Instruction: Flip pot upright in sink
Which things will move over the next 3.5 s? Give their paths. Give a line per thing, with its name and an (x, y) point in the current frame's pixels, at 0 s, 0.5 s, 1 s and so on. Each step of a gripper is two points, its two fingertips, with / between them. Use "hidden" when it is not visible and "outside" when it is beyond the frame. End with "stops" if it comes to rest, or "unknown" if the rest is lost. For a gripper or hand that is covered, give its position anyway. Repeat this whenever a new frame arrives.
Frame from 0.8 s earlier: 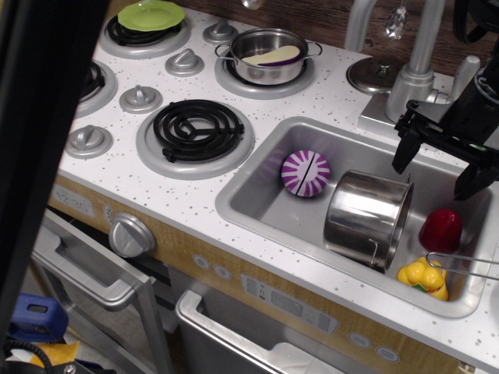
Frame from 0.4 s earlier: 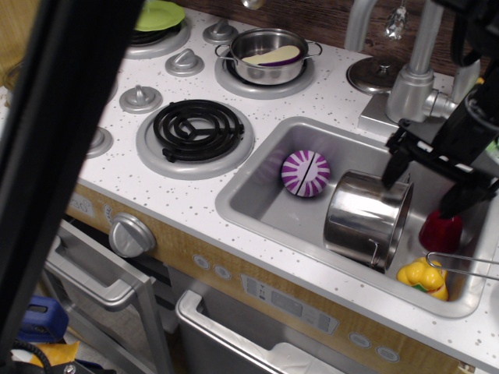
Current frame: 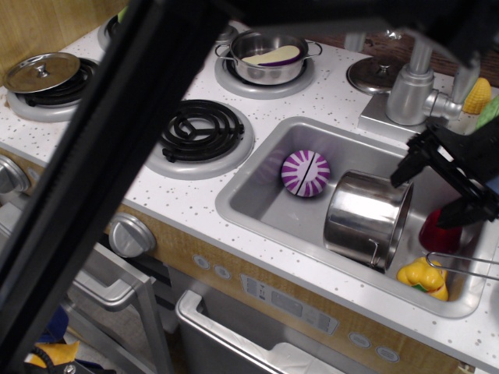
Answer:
tall steel pot: (368, 221) (368, 221) (365, 220) (369, 220) (370, 211) (360, 211) (351, 211) (344, 210)
black robot gripper: (394, 185)/(439, 226) (367, 189)/(407, 232) (351, 194)/(380, 229) (327, 195)/(345, 211) (314, 196)/(327, 205) (306, 192)/(330, 211) (298, 188)/(332, 217) (292, 185)/(334, 221)

